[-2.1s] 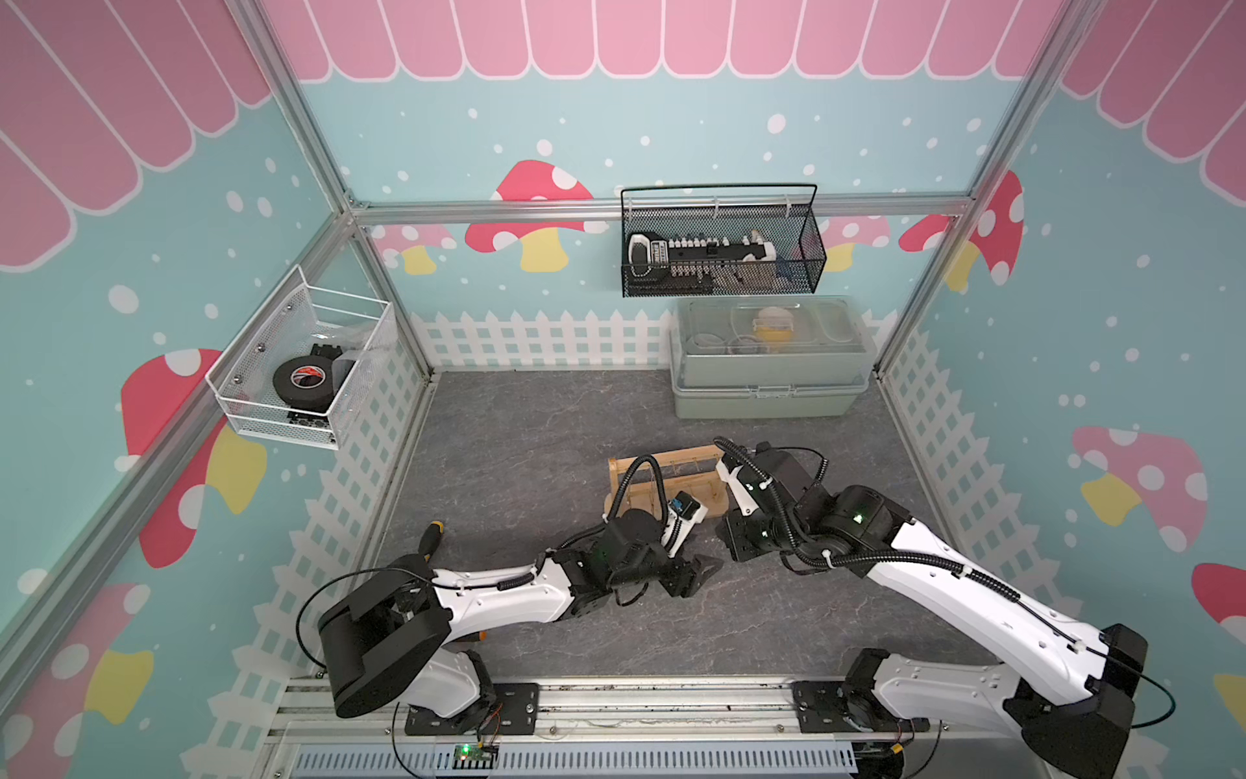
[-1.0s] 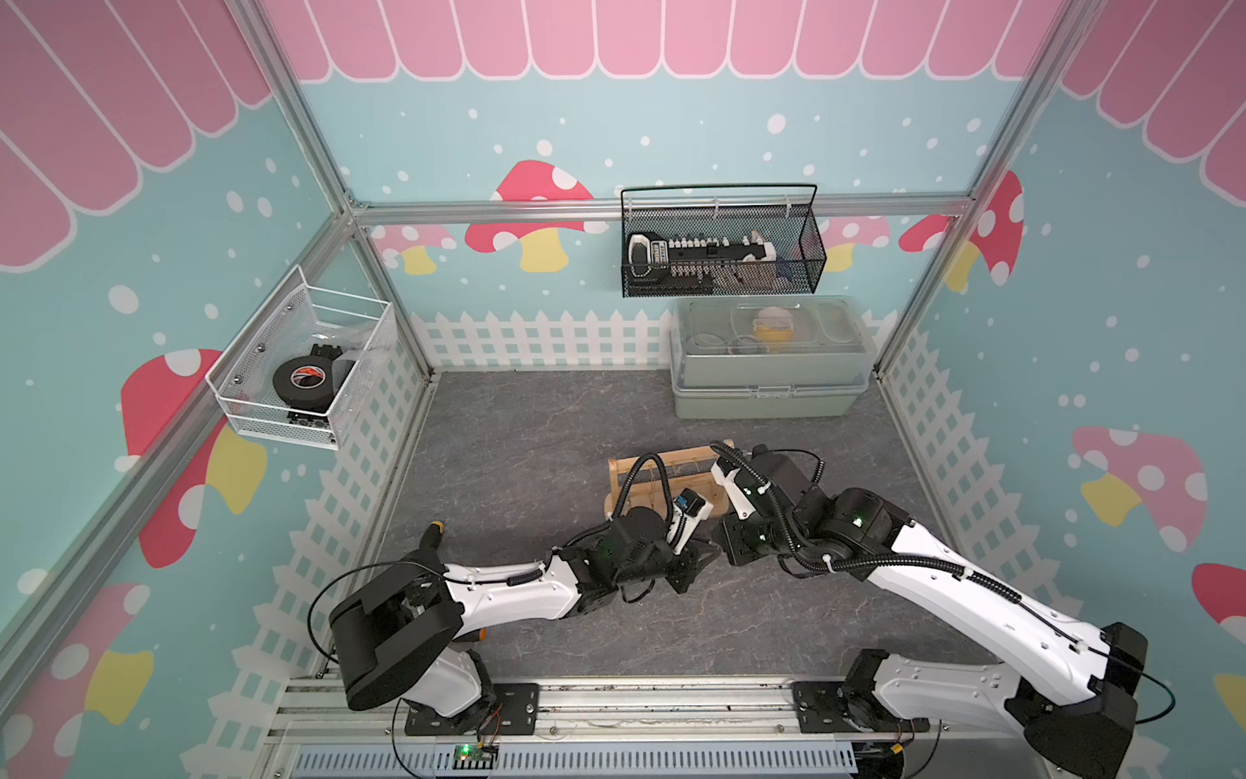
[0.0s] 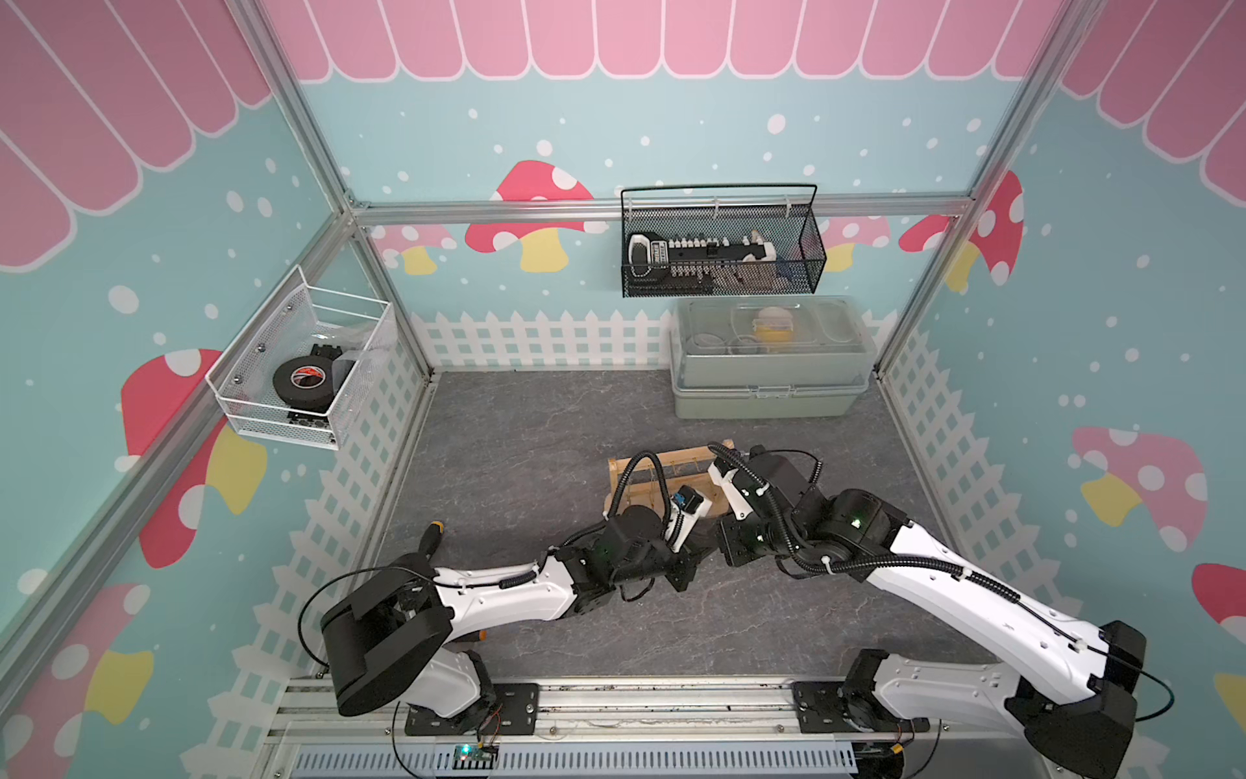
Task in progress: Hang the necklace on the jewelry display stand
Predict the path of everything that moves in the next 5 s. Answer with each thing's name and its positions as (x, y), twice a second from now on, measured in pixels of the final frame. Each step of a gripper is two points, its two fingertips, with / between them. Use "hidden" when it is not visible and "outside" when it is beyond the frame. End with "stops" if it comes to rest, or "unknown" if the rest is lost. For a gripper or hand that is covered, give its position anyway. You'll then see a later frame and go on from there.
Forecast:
thin chain necklace: hidden hidden (705, 573) (695, 562) (685, 552) (676, 542) stops
robot's left gripper: (717, 546)/(717, 546) (711, 561)/(711, 562) (708, 569)/(708, 569) (683, 544)/(684, 545) (672, 527)/(672, 527) stops
robot's right gripper: (709, 534)/(715, 533) (707, 524)/(720, 521) (705, 525)/(724, 520) (703, 519)/(719, 514) (682, 528)/(692, 524) (675, 527)/(683, 522) (675, 527)/(681, 524) (676, 528)/(683, 524) (671, 529)/(677, 525) stops

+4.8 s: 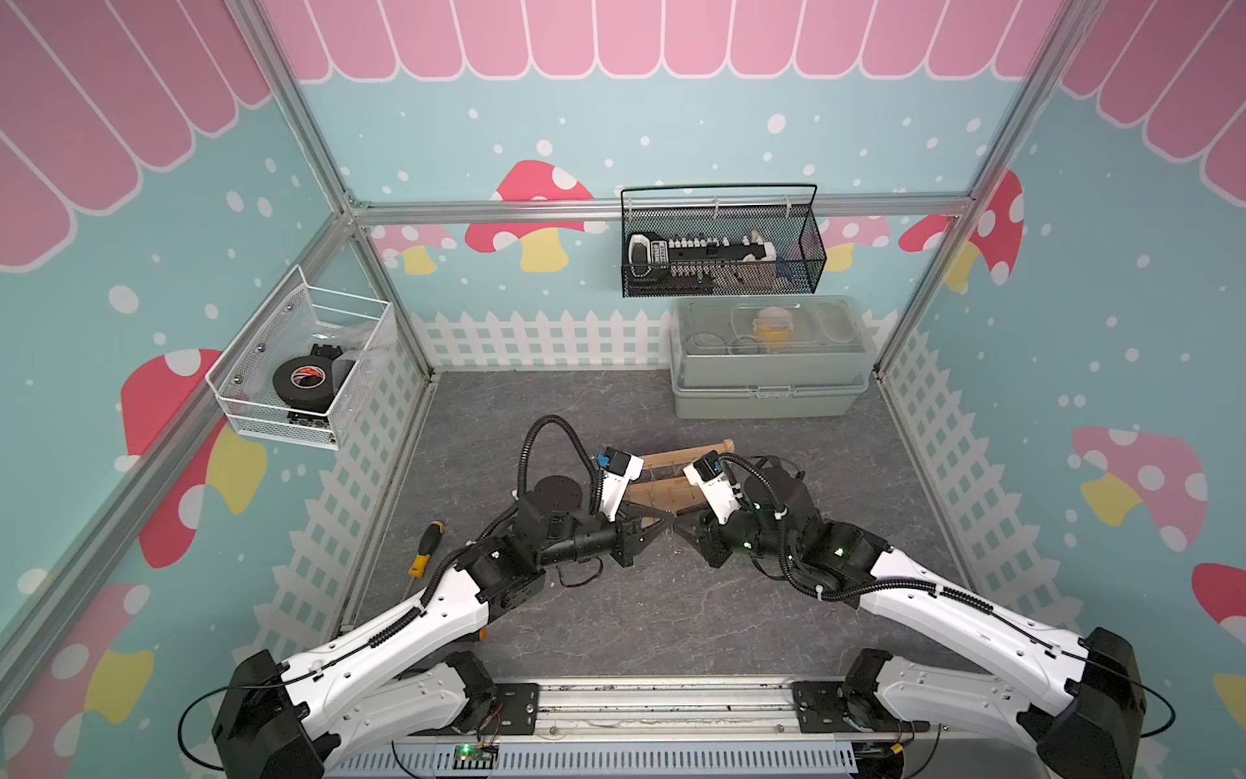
robot's right gripper: (669, 523)/(676, 519) (664, 519)/(666, 518) (669, 517)/(669, 517) (678, 509)/(678, 509) (681, 506)/(681, 506) (694, 501)/(694, 501) (704, 499)/(704, 499) (697, 508)/(697, 508) (692, 506)/(692, 506) stops

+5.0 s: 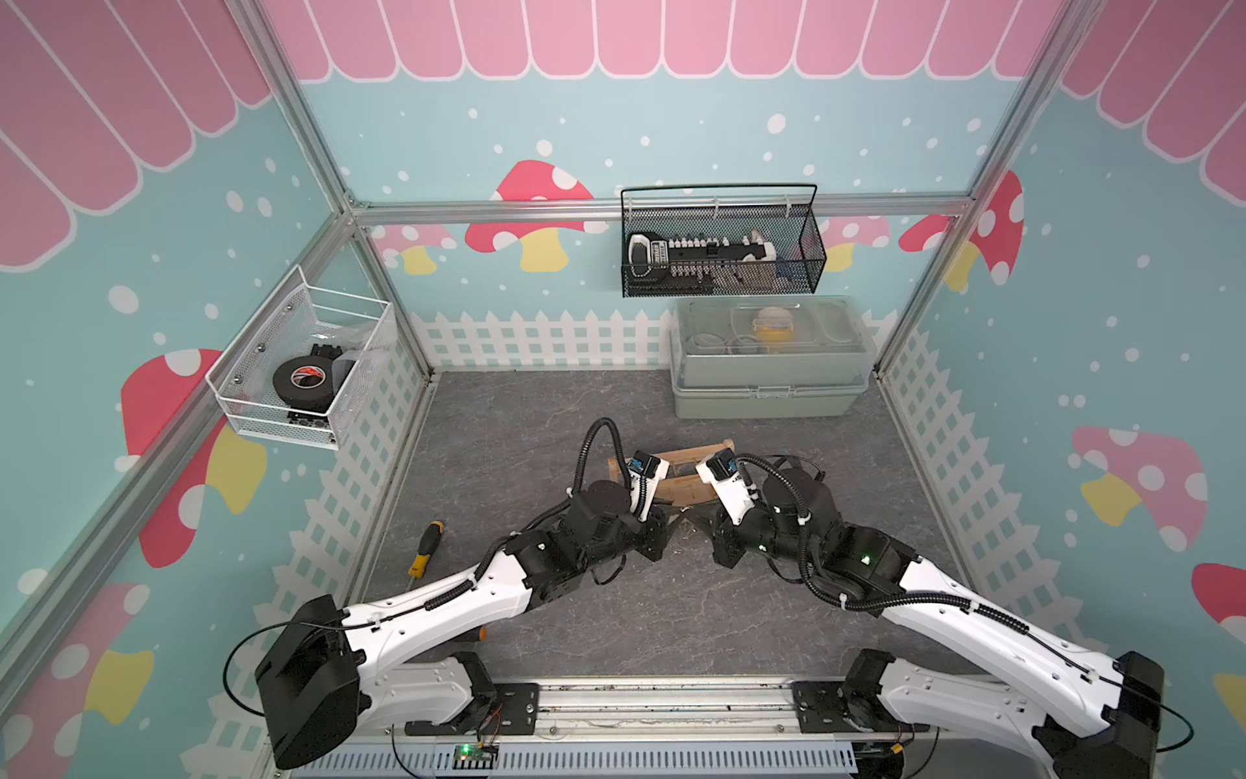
thin chain necklace: (687, 522) (683, 518) (686, 517) (697, 509) (717, 496) (730, 485) (730, 479) stops
robot's left gripper: (674, 506)/(686, 513) (680, 507)/(683, 509) (678, 504)/(678, 504) (684, 500)/(685, 500) (705, 487)/(706, 487) (722, 481)/(722, 481) (720, 469)/(720, 469) stops
robot's right gripper: (685, 513)/(685, 513) (685, 511)/(685, 511) (691, 507)/(691, 507) (707, 496)/(707, 496) (727, 479)/(727, 479) (741, 466)/(741, 466) (738, 461)/(738, 461) (736, 461)/(736, 461) (731, 469)/(731, 469) (729, 482)/(729, 482) (726, 484)/(726, 484)

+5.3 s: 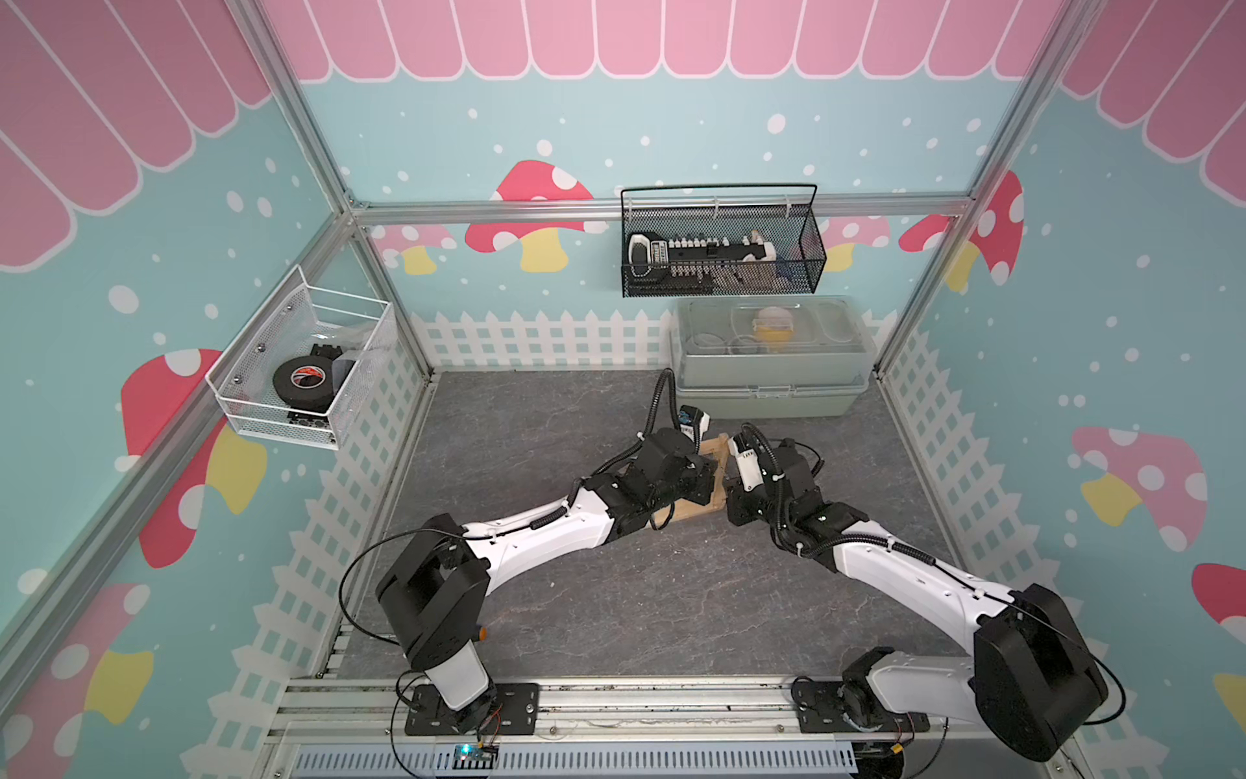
thin chain necklace: (720, 479) (718, 479) (718, 479) (721, 477) (701, 475) (668, 475) (661, 476) (658, 479) (656, 483) stops
robot's left gripper: (709, 462)/(716, 464) (704, 462)/(714, 465) (703, 463)/(713, 466) (699, 465)/(714, 469) (678, 455)/(697, 459) (585, 462)/(602, 459) (578, 492)/(594, 487) (574, 490)/(589, 484) (573, 495)/(584, 491) (591, 504)/(602, 501) (588, 513)/(600, 510)
robot's right gripper: (725, 484)/(725, 484) (723, 479)/(725, 479) (721, 481)/(725, 480) (730, 477)/(739, 475) (737, 467)/(749, 465) (725, 447)/(736, 446) (711, 445)/(720, 443) (709, 461)/(718, 459) (717, 475)/(725, 473) (726, 472)/(736, 470) (714, 495)/(725, 491)

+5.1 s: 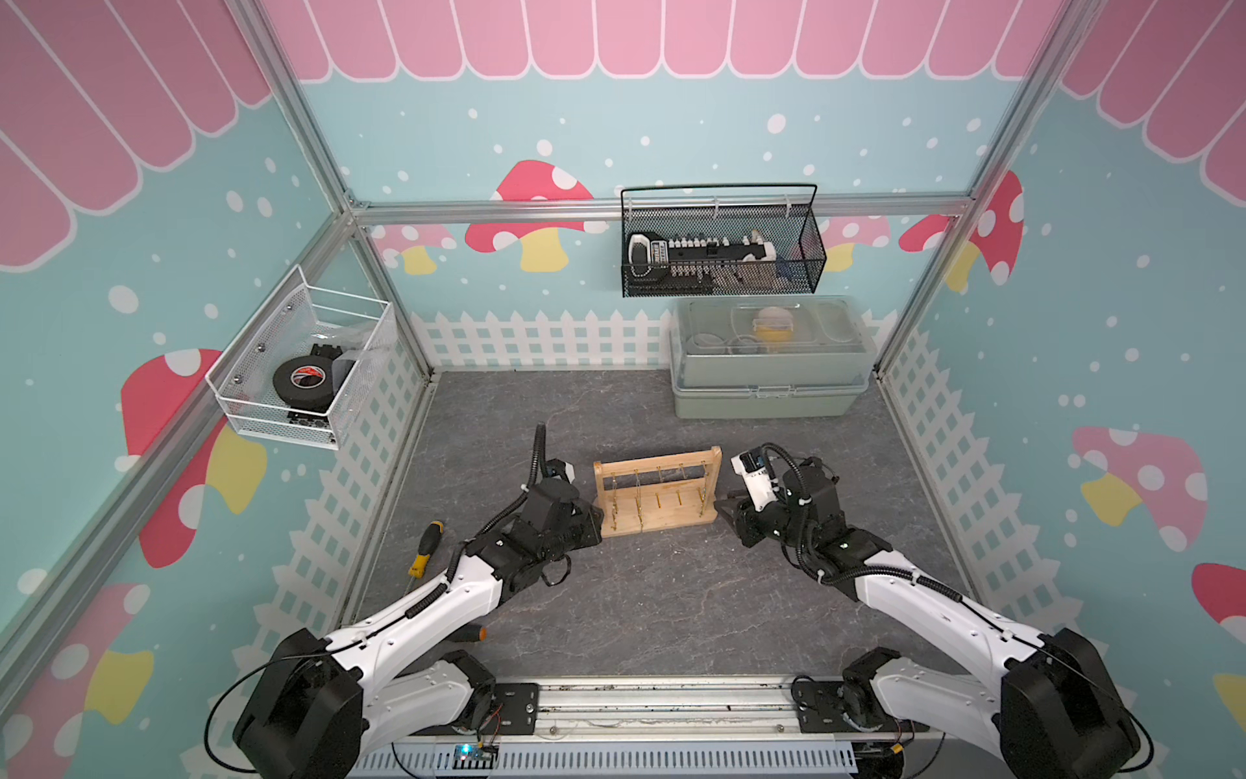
robot's left gripper: (591, 516)/(602, 514) (601, 548)/(613, 546) (611, 546)/(623, 544) stops
robot's right gripper: (715, 503)/(726, 498) (716, 506)/(727, 501) (710, 490)/(717, 487) (704, 484)/(709, 481) (707, 488)/(712, 485) (703, 491)/(706, 488) (702, 488)/(702, 488) (708, 484)/(708, 484) (705, 495)/(705, 495) stops

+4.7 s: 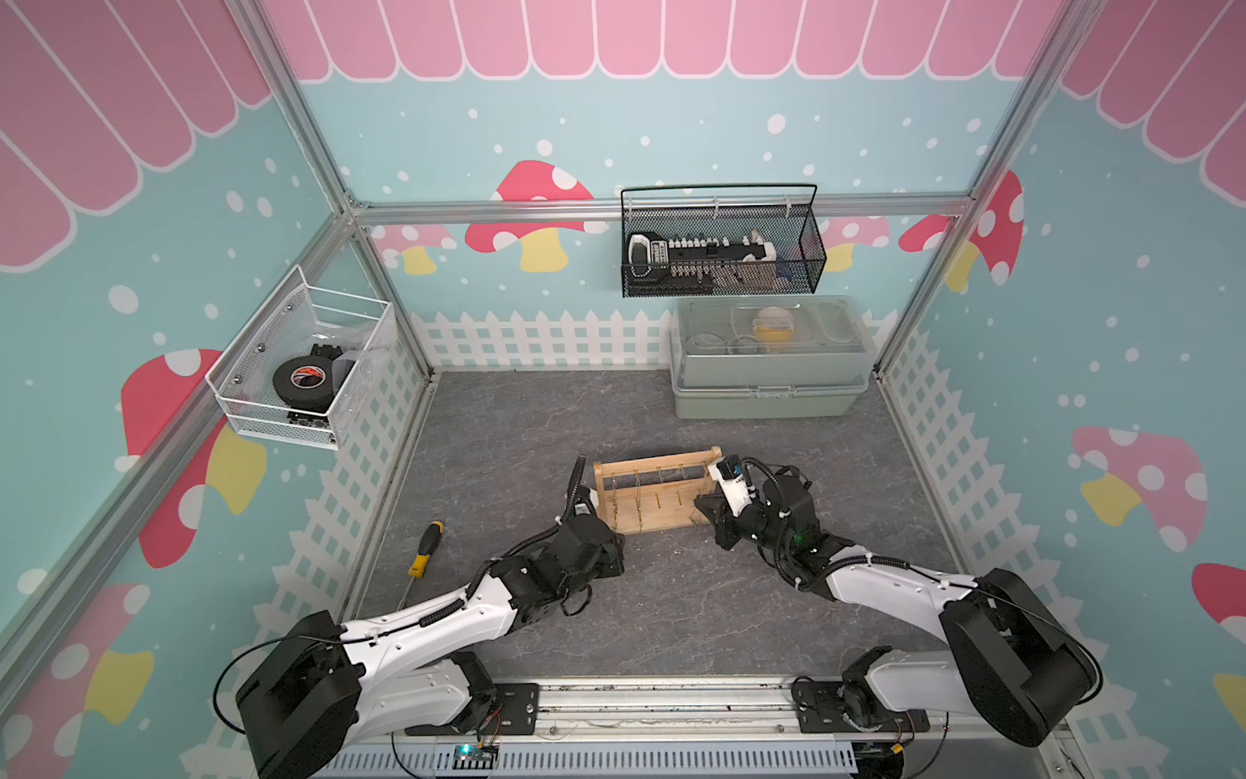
robot's left gripper: (612, 541)/(624, 539) (620, 544)/(632, 542) (659, 534)/(671, 533) (688, 514)/(700, 514) (703, 496)/(715, 496) (699, 497)/(706, 497) (698, 493)/(699, 493) stops
robot's right gripper: (695, 502)/(696, 501) (703, 499)/(705, 498) (718, 497)/(721, 496) (717, 492)/(720, 490) (722, 488)/(726, 487) (721, 488)/(726, 487) (720, 489)/(725, 487) (709, 498)/(715, 494) (701, 494)/(707, 490) stops

